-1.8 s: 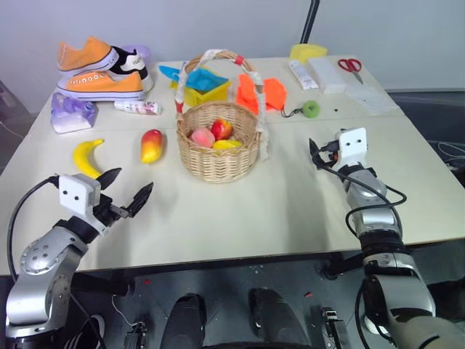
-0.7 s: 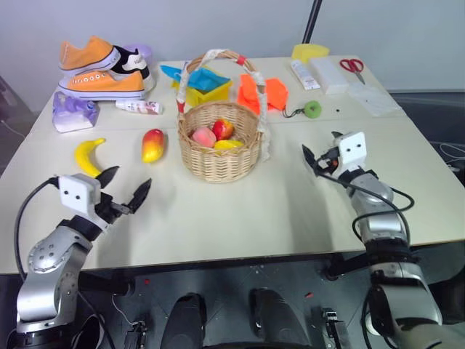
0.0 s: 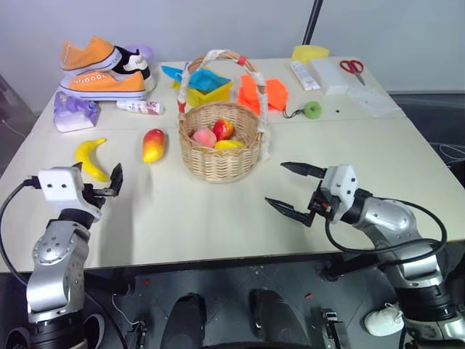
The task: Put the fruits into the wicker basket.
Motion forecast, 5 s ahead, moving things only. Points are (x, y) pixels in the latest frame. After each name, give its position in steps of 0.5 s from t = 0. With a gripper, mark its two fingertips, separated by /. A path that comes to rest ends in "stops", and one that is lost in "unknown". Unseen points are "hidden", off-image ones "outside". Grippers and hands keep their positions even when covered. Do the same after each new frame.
yellow banana: (88, 158) (88, 158) (88, 158) (88, 158) (93, 153) (123, 140) (170, 120) (211, 95) (227, 124) stops
left gripper: (81, 162)/(120, 163) (76, 160)/(111, 159) (71, 157)/(102, 156) (77, 155)/(105, 153) (82, 158)/(100, 159) (111, 148)/(126, 150) (156, 129)/(170, 133) (194, 105)/(209, 108) (211, 119)/(227, 113) (97, 146)/(129, 143) (87, 148)/(120, 142)
right gripper: (264, 198)/(280, 164) (257, 198)/(272, 163) (250, 197)/(264, 162) (244, 198)/(257, 161) (244, 195)/(257, 159) (250, 186)/(265, 151) (259, 172)/(279, 140) (267, 161)/(290, 132) (267, 160)/(291, 131) (262, 180)/(282, 147) (248, 190)/(266, 159)

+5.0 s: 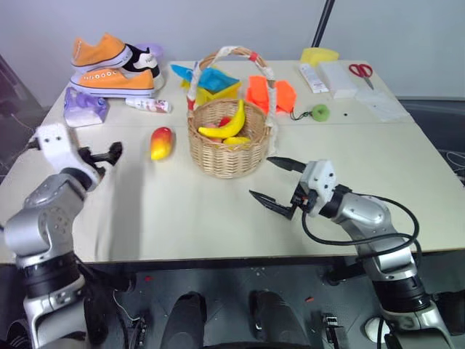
yellow banana: (227, 125) (227, 125) (227, 125) (227, 125) (227, 125) (227, 125) (224, 127) (223, 127) (222, 127) (218, 129) (291, 123)
red and yellow mango: (156, 145) (156, 145) (158, 144) (160, 141) (149, 131) (196, 107) (229, 120) (239, 129) (238, 129) (236, 129) (311, 126)
wicker basket: (224, 134) (224, 134) (224, 134) (224, 134) (224, 134) (224, 134) (224, 134) (224, 134) (222, 134) (219, 135) (295, 128)
red apple: (225, 129) (225, 129) (225, 129) (225, 129) (225, 129) (225, 129) (222, 127) (220, 127) (219, 127) (216, 128) (289, 121)
pink peach: (206, 137) (206, 137) (206, 137) (206, 137) (206, 137) (206, 137) (206, 137) (206, 137) (205, 136) (202, 137) (273, 131)
small yellow fruit: (230, 145) (230, 145) (230, 145) (230, 145) (230, 145) (230, 145) (230, 145) (230, 145) (230, 145) (229, 146) (298, 141)
left gripper: (87, 148)/(120, 142) (126, 135)/(155, 135) (145, 133)/(172, 136) (149, 142)/(172, 144) (137, 138)/(164, 138) (181, 117)/(212, 117) (183, 115)/(213, 123) (147, 146)/(176, 161) (127, 164)/(156, 182) (136, 162)/(164, 182) (162, 150)/(186, 173)
right gripper: (248, 190)/(266, 159) (245, 194)/(262, 164) (242, 193)/(260, 163) (240, 187)/(259, 156) (247, 174)/(270, 144) (258, 155)/(284, 129) (263, 153)/(291, 128) (263, 137)/(293, 116) (249, 116)/(279, 101) (248, 107)/(267, 101) (332, 116)/(344, 110)

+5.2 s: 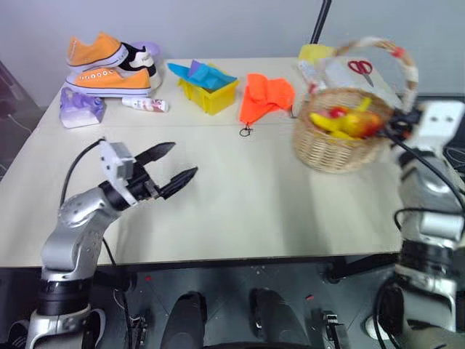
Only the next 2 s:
yellow banana: (341, 119) (403, 145) (399, 154) stops
red and yellow mango: (361, 124) (432, 157) (426, 167) stops
wicker basket: (346, 124) (400, 148) (395, 155) stops
red apple: (339, 116) (402, 140) (398, 151) stops
pink peach: (322, 126) (376, 147) (373, 151) stops
small yellow fruit: (344, 137) (395, 161) hidden hidden hidden
left gripper: (176, 142)/(198, 167) (223, 147)/(236, 179) (222, 153)/(235, 185) (192, 149)/(211, 176) (152, 147)/(179, 167)
right gripper: (385, 124)/(396, 114) (433, 156)/(445, 146) (411, 161)/(427, 142) (349, 159)/(370, 137) (274, 153)/(298, 131)

